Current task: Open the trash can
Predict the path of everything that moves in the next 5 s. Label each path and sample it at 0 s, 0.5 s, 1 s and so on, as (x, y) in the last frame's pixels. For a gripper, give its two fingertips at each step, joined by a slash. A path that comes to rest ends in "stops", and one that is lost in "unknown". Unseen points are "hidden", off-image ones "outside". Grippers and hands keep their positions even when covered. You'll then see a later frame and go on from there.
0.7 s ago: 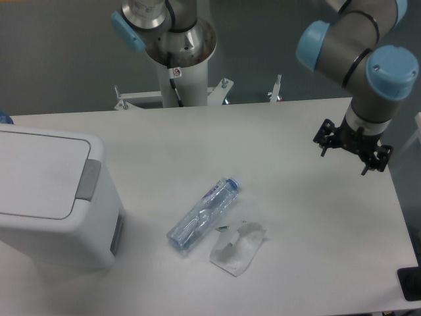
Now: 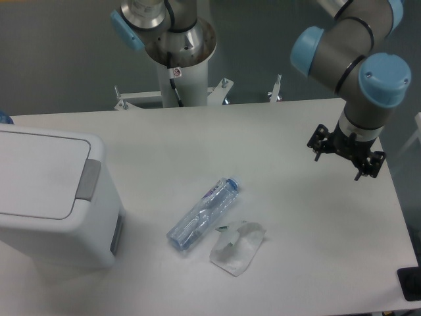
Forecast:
gripper: (361, 178)/(323, 160) (325, 180)/(285, 167) (263, 169)/(221, 163) (214, 182)/(168, 177) (181, 186)/(132, 179) (147, 195)/(95, 186) (143, 196)/(93, 186) (147, 197)/(97, 188) (146, 197)/(96, 188) (146, 197)/(96, 189) (199, 190)/(148, 186)

